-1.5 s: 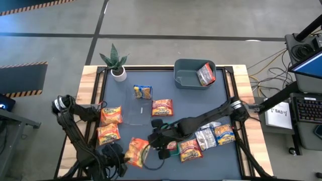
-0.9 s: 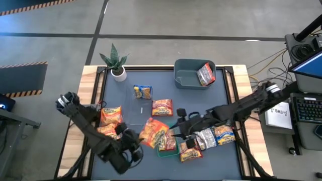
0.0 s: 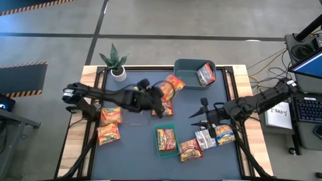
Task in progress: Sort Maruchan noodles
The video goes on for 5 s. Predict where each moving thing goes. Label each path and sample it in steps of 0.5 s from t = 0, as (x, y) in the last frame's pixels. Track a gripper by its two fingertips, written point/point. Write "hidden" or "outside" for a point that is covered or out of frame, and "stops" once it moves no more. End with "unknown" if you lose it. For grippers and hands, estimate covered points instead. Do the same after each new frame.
orange noodle packet: (172, 87) (176, 79) (181, 71) (184, 64) (184, 65) (183, 68) (182, 74) (183, 77) stops
orange and white noodle packet: (206, 74) (206, 74) (206, 74) (206, 74) (204, 77) (199, 79) stops
robot's left gripper: (160, 90)/(161, 92) (172, 77)/(174, 79) (176, 69)/(178, 71) (176, 67)/(177, 69) (174, 66)/(176, 68) (174, 67)/(176, 69) (175, 69)/(177, 72) (179, 75)/(181, 79) (183, 85)/(184, 90) (174, 95)/(175, 100) (167, 101)/(169, 106)
robot's right gripper: (191, 124)/(189, 119) (199, 121)/(197, 115) (201, 121)/(199, 115) (201, 122)/(199, 116) (200, 122)/(199, 116) (200, 122)/(199, 116) (200, 122)/(199, 116) (200, 122)/(199, 116) (200, 122)/(198, 116) (200, 122)/(198, 117) (197, 118)/(196, 112)

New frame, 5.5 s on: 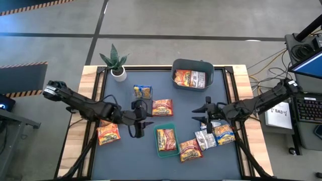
robot's left gripper: (153, 116)/(154, 122) (151, 117)/(151, 122) (151, 113)/(152, 118) (155, 111)/(156, 117) (157, 107)/(157, 113) stops
robot's right gripper: (192, 117)/(192, 112) (185, 121)/(186, 116) (189, 128)/(190, 123) (197, 131)/(197, 127) (199, 134)/(200, 128) (204, 137)/(202, 128) (202, 138)/(199, 129) (203, 138)/(200, 129) (203, 142)/(200, 134) (202, 140)/(200, 135) (202, 139)/(200, 136)

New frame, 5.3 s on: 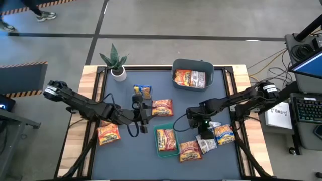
blue noodle packet with white back: (207, 142) (207, 143) (207, 143) (208, 143) (209, 145) (210, 146) (209, 144) (206, 138) (202, 131) (191, 124) (179, 116)
robot's left gripper: (156, 107)/(158, 113) (156, 107)/(158, 113) (156, 107)/(158, 113) (156, 107)/(158, 113) (156, 107)/(157, 113) (156, 107)/(157, 113) (156, 107)/(158, 113) (157, 107)/(158, 113) (157, 107)/(158, 113) (158, 107)/(159, 113) (162, 109)/(164, 118)
robot's right gripper: (201, 139)/(199, 135) (200, 138)/(199, 135) (201, 138)/(200, 133) (204, 140)/(201, 133) (206, 144)/(203, 139) (206, 144)/(204, 140) (206, 143)/(204, 140) (203, 134)/(202, 131) (201, 130)/(200, 128) (195, 120)/(194, 117) (183, 113)/(183, 110)

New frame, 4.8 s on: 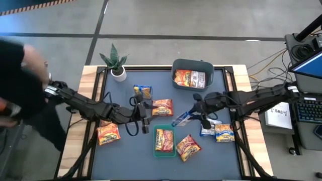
blue noodle packet with white back: (182, 119) (175, 112) (173, 113) (173, 113) (171, 110) (158, 99) (148, 98) (148, 100) (150, 103) (154, 109) (155, 110)
robot's left gripper: (159, 108)/(160, 114) (166, 110)/(169, 121) (166, 109)/(168, 120) (168, 112)/(169, 117) (167, 110)/(168, 114) (155, 101)/(157, 105) (141, 98)/(143, 101) (143, 100)/(143, 103) (149, 105)/(148, 107) (153, 113)/(152, 115) (153, 114)/(152, 116)
robot's right gripper: (188, 118)/(187, 115) (180, 111)/(180, 107) (180, 114)/(179, 110) (179, 114)/(178, 110) (179, 112)/(178, 105) (183, 107)/(183, 98) (182, 108)/(182, 98) (180, 106)/(181, 98) (174, 104)/(175, 98) (163, 107)/(161, 103) (159, 112)/(157, 109)

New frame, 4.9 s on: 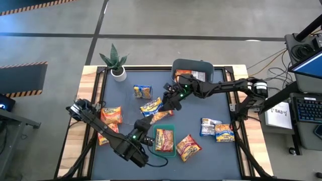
blue noodle packet with white back: (154, 110) (156, 111) (156, 109) (156, 107) (155, 105) (158, 107) (160, 111) (165, 110) (170, 110) stops
robot's left gripper: (153, 114)/(152, 116) (153, 113)/(152, 116) (150, 110)/(152, 115) (149, 108)/(152, 114) (150, 109)/(151, 117) (142, 103)/(147, 112) (135, 99)/(143, 108) (149, 106)/(150, 116) (161, 112)/(161, 121) (157, 105)/(159, 115) (167, 105)/(169, 115)
robot's right gripper: (159, 111)/(157, 108) (160, 112)/(158, 110) (160, 110)/(159, 108) (160, 108)/(158, 107) (158, 101)/(158, 100) (159, 102)/(158, 100) (160, 108)/(159, 105) (169, 101)/(169, 98) (174, 110)/(173, 106) stops

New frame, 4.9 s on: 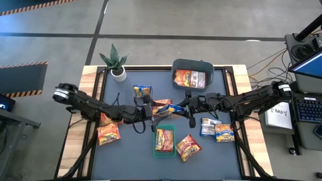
blue noodle packet with white back: (169, 111) (169, 111) (166, 110) (150, 106) (144, 105) (141, 110) stops
robot's left gripper: (166, 105)/(168, 116) (167, 107)/(168, 112) (166, 108)/(167, 110) (146, 102)/(147, 103) (141, 96)/(141, 97) (141, 99)/(141, 100) (149, 115)/(149, 116) (153, 117)/(153, 119) (156, 120)/(156, 121) (153, 125)/(153, 126) (157, 122)/(157, 123)
robot's right gripper: (173, 112)/(172, 108) (173, 113)/(172, 107) (173, 113)/(173, 105) (177, 110)/(177, 100) (174, 113)/(174, 102) (174, 113)/(174, 102) (176, 115)/(176, 106) (179, 117)/(181, 112) (183, 123)/(186, 118) (170, 112)/(174, 107) (170, 110)/(174, 105)

